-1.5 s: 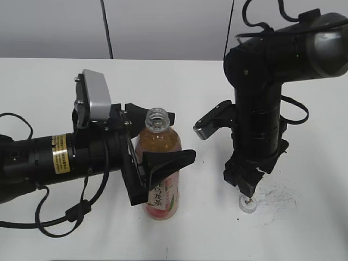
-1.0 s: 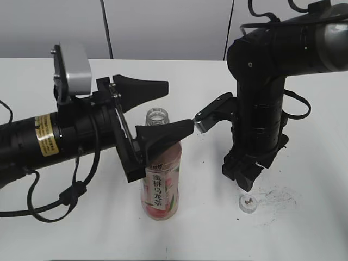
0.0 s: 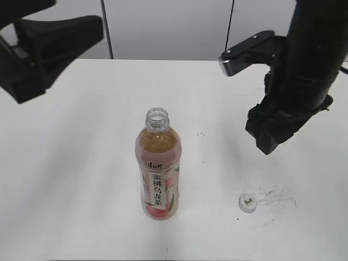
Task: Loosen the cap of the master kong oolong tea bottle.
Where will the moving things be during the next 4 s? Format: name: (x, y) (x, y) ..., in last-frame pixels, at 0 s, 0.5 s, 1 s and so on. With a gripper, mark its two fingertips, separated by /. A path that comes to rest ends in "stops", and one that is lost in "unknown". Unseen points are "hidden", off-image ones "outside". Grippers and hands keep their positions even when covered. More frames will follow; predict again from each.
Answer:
robot's left gripper: outside/(90, 17) outside outside stops
robot's right gripper: (264, 153)/(286, 134) (312, 129)/(340, 108) outside outside stops

